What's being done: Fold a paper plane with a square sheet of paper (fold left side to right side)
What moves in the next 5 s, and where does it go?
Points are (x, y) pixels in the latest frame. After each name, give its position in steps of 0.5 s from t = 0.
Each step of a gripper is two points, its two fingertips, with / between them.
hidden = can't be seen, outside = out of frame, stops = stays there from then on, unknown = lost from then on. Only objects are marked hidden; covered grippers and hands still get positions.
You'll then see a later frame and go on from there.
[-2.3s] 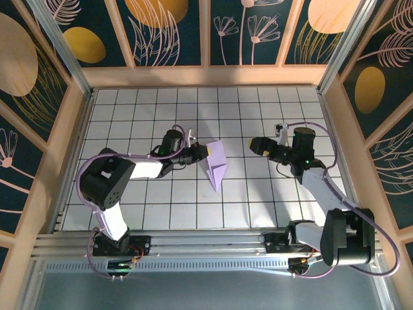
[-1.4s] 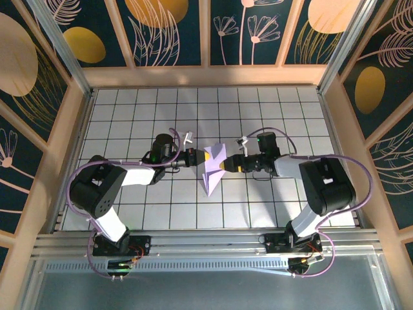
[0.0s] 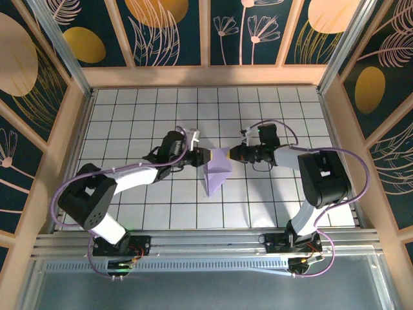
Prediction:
purple folded paper: (217, 169) (223, 161) (223, 160) stops
robot's left gripper: (206, 153)/(211, 154) (225, 164)/(232, 170) (221, 170)/(229, 177) (220, 172)/(223, 174) (222, 174)/(222, 174) (218, 168)/(218, 168) (221, 167)/(221, 167) stops
robot's right gripper: (227, 156)/(227, 156) (234, 146)/(234, 146) (234, 149)/(234, 150) (234, 151)/(234, 151) (239, 146)/(243, 150) (252, 145)/(258, 149) (243, 153)/(248, 156) (233, 155)/(238, 159) (227, 155)/(232, 159) (225, 152)/(230, 156) (223, 153)/(228, 156)

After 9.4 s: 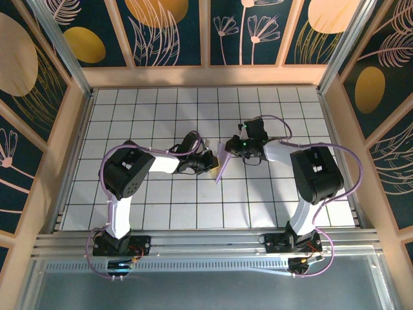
robot's left gripper: (218, 166)/(218, 166) (218, 166)/(218, 166) (219, 166)/(219, 166) (214, 163)/(216, 163) (223, 166)/(223, 166) (221, 172)/(221, 172) stops
robot's right gripper: (226, 149)/(226, 149) (227, 156)/(227, 156) stops

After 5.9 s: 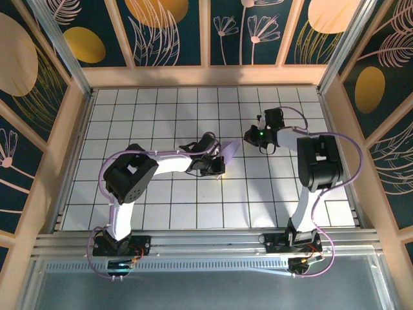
robot's left gripper: (222, 172)/(222, 172) (222, 171)/(222, 171) (222, 171)/(222, 171) (220, 171)/(220, 171) (223, 175)/(223, 175) (223, 176)/(223, 176) (223, 177)/(223, 177) (223, 178)/(223, 178) (223, 178)/(223, 178) (223, 180)/(223, 180) (223, 182)/(223, 182)
robot's right gripper: (245, 139)/(245, 139) (224, 157)/(225, 157) (224, 162)/(224, 162) stops

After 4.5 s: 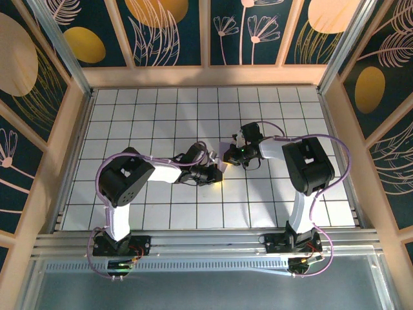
purple folded paper: (226, 157) (226, 157) (226, 157) (226, 157) (226, 157) (226, 157) (226, 157) (226, 155) (226, 153) (225, 150) (224, 147)
robot's left gripper: (223, 180)/(223, 180) (223, 182)/(223, 182) (223, 179)/(223, 179) (223, 172)/(223, 172) (225, 171)/(225, 171) (225, 173)/(225, 173) (224, 184)/(224, 184) (212, 159)/(212, 159) (189, 146)/(193, 144) (186, 148)/(191, 146) (184, 147)/(190, 144)
robot's right gripper: (224, 162)/(224, 162) (224, 162)/(224, 162) (224, 162)/(224, 162) (224, 162)/(224, 162) (224, 162)/(224, 162) (224, 162)/(224, 162) (224, 162)/(224, 162) (223, 150)/(227, 152) (221, 146)/(234, 147) (223, 150)/(232, 150) (230, 145)/(230, 145)

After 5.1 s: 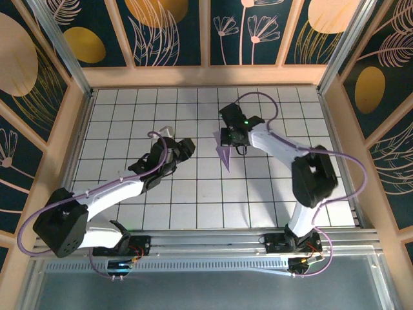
purple folded paper: (224, 147) (226, 144) (221, 145) (220, 149) (219, 158) (219, 160) (219, 160) (219, 160) (219, 160) (219, 159) (220, 134)
robot's left gripper: (183, 146)/(191, 142) (197, 146)/(202, 140) (210, 145)/(213, 141) (211, 146)/(211, 146) (211, 156)/(211, 156) (210, 157)/(210, 157) (211, 157)/(211, 157) (211, 157)/(211, 157) (212, 156)/(212, 156) (211, 158)/(212, 157) (189, 135)/(199, 129)
robot's right gripper: (230, 141)/(230, 141) (234, 139)/(234, 139) (228, 139)/(228, 139) (230, 144)/(235, 146) (222, 159)/(232, 160) (218, 168)/(229, 170) (215, 173)/(226, 174) (215, 170)/(223, 170) (220, 171)/(224, 171) (220, 174)/(222, 174) (222, 140)/(222, 140)

